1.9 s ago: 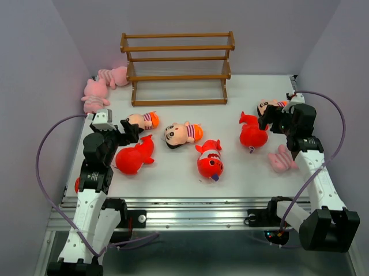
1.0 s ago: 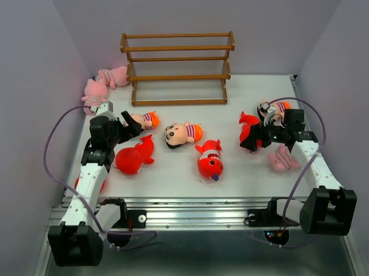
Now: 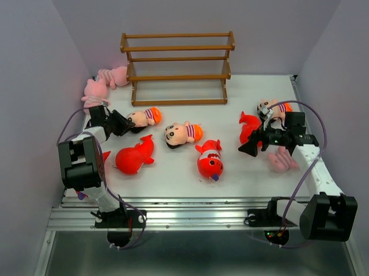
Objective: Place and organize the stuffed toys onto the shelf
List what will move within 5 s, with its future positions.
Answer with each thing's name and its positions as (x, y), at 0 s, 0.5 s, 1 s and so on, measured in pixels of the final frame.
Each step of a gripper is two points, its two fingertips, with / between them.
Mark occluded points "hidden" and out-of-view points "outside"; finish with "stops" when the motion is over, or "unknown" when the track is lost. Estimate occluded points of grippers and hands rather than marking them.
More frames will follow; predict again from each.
boy doll with orange shorts: (144, 119) (146, 114) (186, 120) (214, 126) (219, 126) (222, 127) (222, 140) (219, 145) (218, 147) (218, 148) (206, 142)
robot's left gripper: (132, 127)/(134, 124) (136, 122)/(136, 122) (174, 127)/(174, 127) (203, 136)/(203, 136) (209, 135)/(209, 135) (209, 136)/(213, 134) (202, 152)/(210, 150) (207, 157)/(213, 157) (204, 159)/(212, 159) (208, 160)/(208, 160) (203, 155)/(203, 155)
robot's right gripper: (238, 148)/(247, 138) (239, 147)/(247, 137) (239, 122)/(248, 118) (232, 117)/(244, 115) (228, 122)/(240, 119) (233, 123)/(234, 122) (232, 131)/(233, 130) (228, 136)/(228, 134) (227, 138)/(228, 136) (226, 139)/(227, 137) (225, 146)/(227, 128)

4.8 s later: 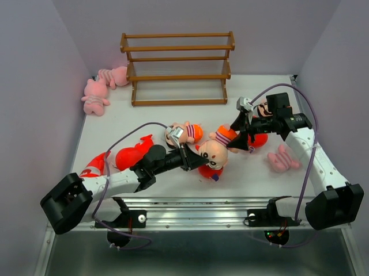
boy doll with orange shorts: (217, 149) (188, 130) (163, 119) (149, 115) (149, 109) (148, 96) (147, 89) (146, 87) stops
robot's left gripper: (208, 159)/(208, 159) (185, 142)/(185, 142) (160, 133)/(160, 133) (146, 131)/(146, 131) (145, 119)/(145, 119) (145, 106)/(145, 106) (144, 94)/(144, 94) (144, 94)/(144, 94) (143, 96)/(144, 91) (141, 97)/(145, 89) (140, 108)/(146, 102)
robot's right gripper: (226, 146)/(227, 131) (228, 133)/(234, 122) (237, 130)/(249, 119) (238, 128)/(251, 116) stops

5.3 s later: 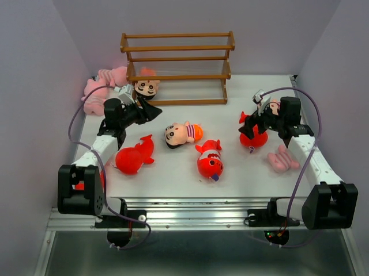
boy doll with orange shorts: (183, 135) (183, 135) (183, 135) (183, 134) (187, 133) (198, 127) (208, 123) (207, 127) (210, 140) (209, 142) (201, 135)
robot's left gripper: (152, 112)/(160, 110) (164, 125)/(172, 124) (164, 130)/(174, 129) (168, 134)/(172, 134) (174, 132)/(174, 132) (188, 124)/(188, 124) (197, 125)/(197, 125) (193, 128)/(197, 127) (187, 140)/(195, 144) (190, 149)/(198, 155) (200, 153)/(201, 153)
robot's right gripper: (239, 129)/(252, 117) (238, 132)/(251, 120) (237, 133)/(249, 121) (235, 134)/(247, 122) (231, 130)/(241, 123) (217, 116)/(228, 114) (217, 116)/(225, 115) (217, 120)/(217, 120) (218, 126)/(218, 126) (218, 128)/(218, 128) (217, 129)/(217, 129)

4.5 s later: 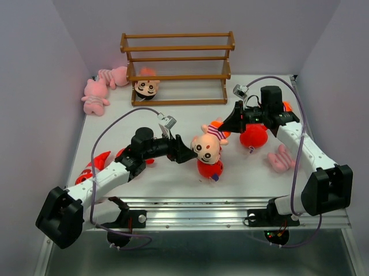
boy doll with orange shorts: (210, 143) (202, 136) (194, 129) (182, 115) (177, 102) (176, 96) (175, 92) (175, 89) (174, 87) (172, 88) (169, 88)
robot's left gripper: (189, 149)/(197, 154) (199, 152)/(201, 154) (193, 145)/(193, 145) (172, 125)/(172, 125) (174, 109)/(174, 109) (172, 102)/(172, 102) (172, 96)/(172, 96) (171, 93)/(173, 92) (165, 95)/(174, 92) (161, 96)/(173, 92) (157, 97)/(170, 94)
robot's right gripper: (218, 128)/(218, 128) (217, 129)/(217, 129) (217, 132)/(221, 120) (240, 130)/(248, 121) stops

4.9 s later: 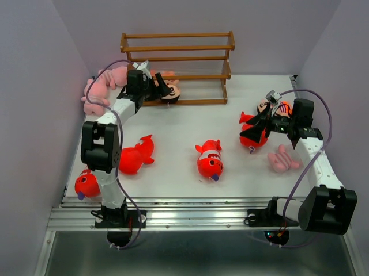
boy doll with orange shorts: (274, 110) (274, 110) (274, 110) (274, 110) (274, 110) (274, 110) (274, 110) (268, 110) (255, 108) (248, 121) (249, 128)
robot's left gripper: (158, 94)/(171, 91) (144, 94)/(159, 95) (133, 114)/(150, 117) (130, 114)/(148, 117) (129, 115)/(147, 117) (129, 114)/(147, 117) (134, 114)/(151, 119) (145, 115)/(160, 123) (183, 125)/(194, 129) (218, 133)/(232, 132) (229, 137)/(243, 131)
robot's right gripper: (240, 132)/(246, 122) (240, 133)/(248, 122) (254, 127)/(267, 122) (273, 112)/(290, 118) (274, 103)/(287, 111) (282, 102)/(295, 112) (285, 107)/(287, 109) (281, 99)/(282, 99) (266, 92)/(266, 92) (250, 111)/(250, 111) (252, 115)/(252, 115)

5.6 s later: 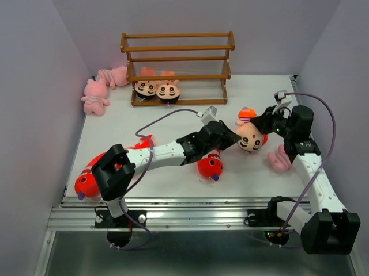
boy doll with orange shorts: (248, 131) (221, 125) (201, 112) (199, 104) (196, 95) (194, 90) (193, 88) (192, 87) stops
robot's left gripper: (240, 138)/(240, 138) (220, 135)/(220, 135) (185, 117)/(185, 117) (191, 109)/(191, 109) (190, 98)/(190, 98) (189, 94)/(189, 94) (189, 90)/(189, 90) (185, 91)/(188, 88) (182, 94)/(188, 88) stops
robot's right gripper: (251, 119)/(251, 119) (241, 125)/(255, 117) (234, 129)/(244, 119) stops

